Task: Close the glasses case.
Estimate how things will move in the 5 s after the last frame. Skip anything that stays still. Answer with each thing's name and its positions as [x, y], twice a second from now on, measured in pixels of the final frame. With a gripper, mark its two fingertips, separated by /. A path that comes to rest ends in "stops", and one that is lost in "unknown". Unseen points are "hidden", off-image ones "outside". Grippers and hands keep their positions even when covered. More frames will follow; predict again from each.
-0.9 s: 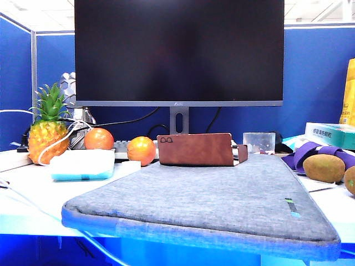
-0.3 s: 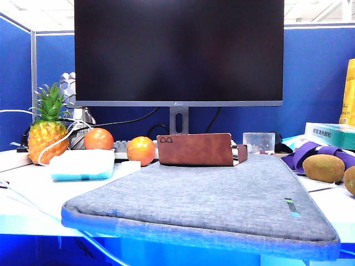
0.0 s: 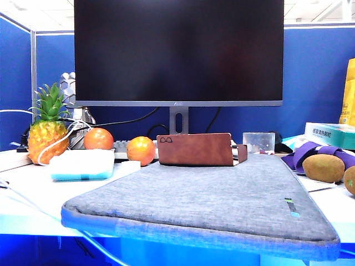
robot's left gripper: outside outside outside [51, 31]/[51, 31] [58, 51]/[58, 51] [74, 86]/[74, 86] [85, 79]/[85, 79] [88, 95]/[88, 95] [90, 74]/[90, 74] outside outside
robot's right gripper: outside outside outside [294, 5]/[294, 5] [227, 75]/[227, 75] [209, 123]/[209, 123] [200, 146]/[200, 146] [203, 132]/[203, 132] [206, 109]/[206, 109] outside outside

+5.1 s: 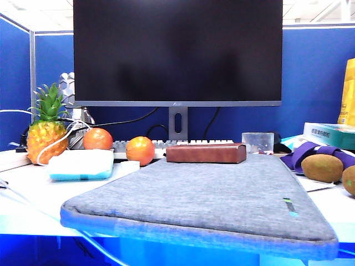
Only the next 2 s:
robot's right gripper: outside [345, 1]/[345, 1] outside outside outside

